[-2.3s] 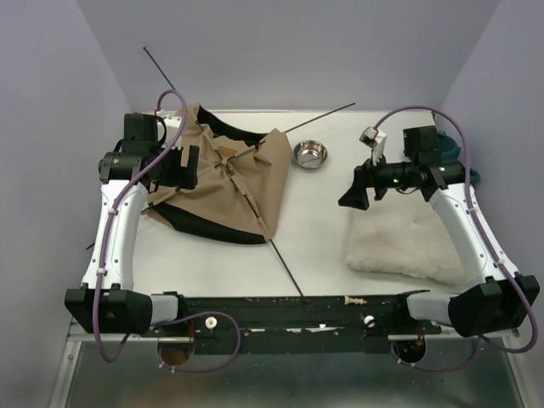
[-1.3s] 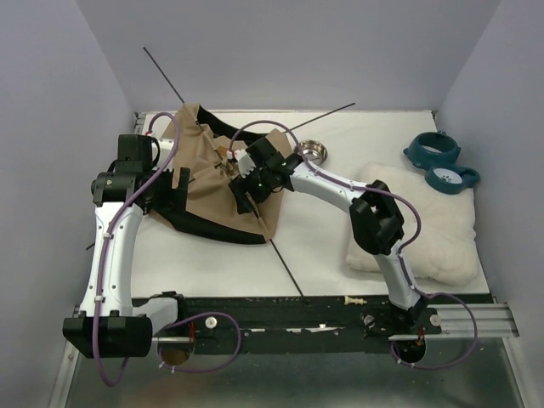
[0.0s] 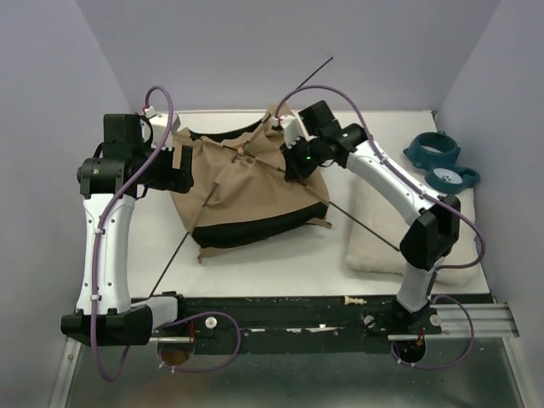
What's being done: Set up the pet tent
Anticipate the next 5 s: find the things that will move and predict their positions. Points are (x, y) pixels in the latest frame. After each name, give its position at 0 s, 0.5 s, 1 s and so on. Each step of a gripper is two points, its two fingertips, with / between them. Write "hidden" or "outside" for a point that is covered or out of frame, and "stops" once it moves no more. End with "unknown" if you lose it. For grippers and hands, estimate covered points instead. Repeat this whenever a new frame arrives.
tan and black pet tent with poles: (250, 182) (300, 178) (312, 176) (316, 175) (320, 174) (322, 173) (322, 174) (323, 175) (328, 172) (333, 169) (338, 167)
robot's left gripper: (163, 176)/(193, 182) (189, 214)/(210, 226) (195, 240)/(201, 246) (204, 234)/(204, 234) (218, 207)/(218, 207) (222, 208)/(222, 208) (222, 211)/(222, 211) (213, 199)/(224, 215) (192, 188)/(215, 207) (241, 190)/(254, 212) (263, 182)/(273, 199)
robot's right gripper: (287, 177)/(287, 177) (340, 185)/(340, 185) (350, 185)/(350, 185) (338, 185)/(356, 171) (288, 194)/(288, 160) (243, 215)/(235, 192) (225, 210)/(220, 197) (222, 202)/(222, 202) (248, 151)/(248, 151) (260, 136)/(260, 136) (266, 138)/(266, 138)

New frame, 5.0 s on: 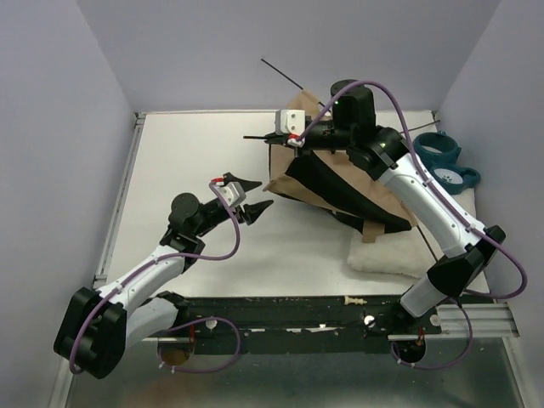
tan and black pet tent with poles: (338, 167) (339, 167) (340, 171) (340, 174) (338, 176) (336, 177) stops
robot's left gripper: (263, 182)/(273, 200) (272, 183)/(280, 196) (275, 193)/(275, 193) (265, 207)/(265, 207) (264, 211)/(264, 211) (264, 212)/(264, 212) (264, 211)/(264, 211) (263, 212)/(263, 212) stops
robot's right gripper: (266, 137)/(266, 137) (268, 142)/(268, 142) (278, 157)/(278, 157) (287, 184)/(287, 184) (285, 195)/(285, 195) (284, 198)/(284, 198) stops

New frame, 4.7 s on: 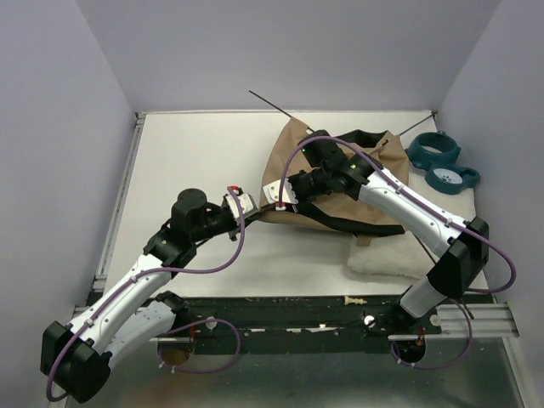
robot's left gripper: (262, 215)/(262, 215) (261, 217)/(261, 217) (261, 218)/(261, 218) (261, 218)/(261, 218) (262, 219)/(262, 219) (262, 220)/(262, 220) (261, 222)/(261, 222) (262, 220)/(262, 220) (255, 213)/(262, 228) (238, 227)/(245, 243) (246, 226)/(250, 239)

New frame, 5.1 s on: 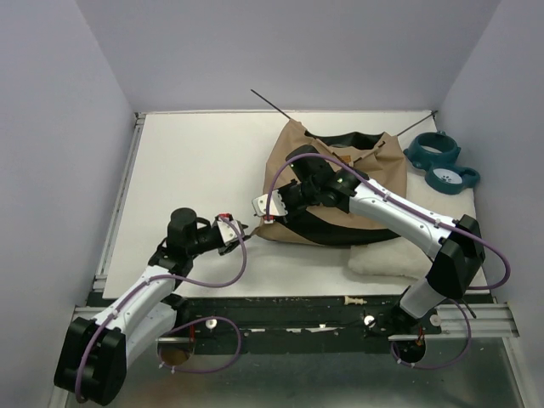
robot's right gripper: (274, 205)/(274, 205) (274, 202)/(274, 202) (273, 202)/(273, 202) (273, 200)/(273, 200) (274, 198)/(274, 198) (279, 204)/(279, 204) (277, 207)/(277, 207) (273, 214)/(273, 214) stops

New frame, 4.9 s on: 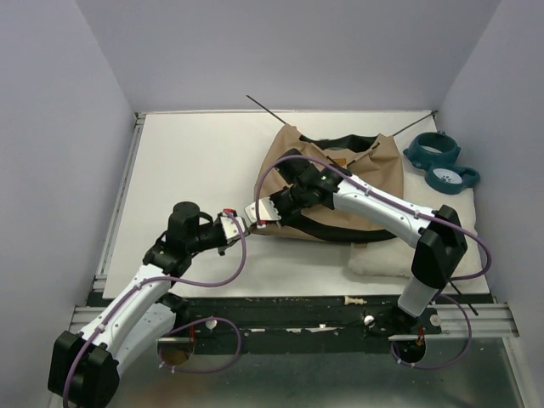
robot's left gripper: (251, 233)/(251, 233) (253, 237)/(253, 237) (255, 239)/(255, 239) (254, 241)/(254, 241) (254, 241)/(254, 241) (254, 242)/(254, 242) (257, 243)/(257, 244) (259, 242)/(262, 244) (260, 241)/(266, 245) (266, 244)/(269, 246) (271, 236)/(275, 240)
robot's right gripper: (270, 216)/(270, 216) (271, 215)/(271, 215) (270, 219)/(270, 219) (271, 219)/(271, 219) (272, 222)/(272, 222) (271, 223)/(271, 223) (272, 226)/(272, 226) (274, 225)/(274, 225) (277, 227)/(277, 227) (278, 227)/(278, 227) (271, 232)/(271, 232)

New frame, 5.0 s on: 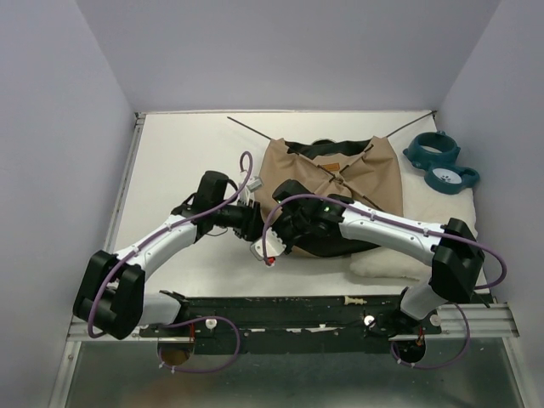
tan and black pet tent with poles: (329, 197) (327, 199) (327, 199) (327, 198) (327, 197) (327, 196) (327, 196) (325, 195) (303, 192) stops
robot's left gripper: (271, 236)/(275, 239) (255, 228)/(260, 238) (249, 235)/(251, 248) (254, 242)/(255, 251) (257, 249)/(257, 249) (262, 242)/(262, 242) (244, 219)/(251, 230) (226, 195)/(237, 224) (192, 145)/(209, 171) (221, 137)/(232, 168) (248, 147)/(253, 176)
robot's right gripper: (271, 232)/(271, 232) (270, 238)/(270, 238) (270, 238)/(270, 238) (268, 235)/(268, 235) (269, 234)/(269, 234) (269, 234)/(269, 234) (268, 231)/(268, 231) (263, 228)/(263, 228) (241, 213)/(238, 184) (299, 189)/(307, 162) (334, 237)/(342, 220)

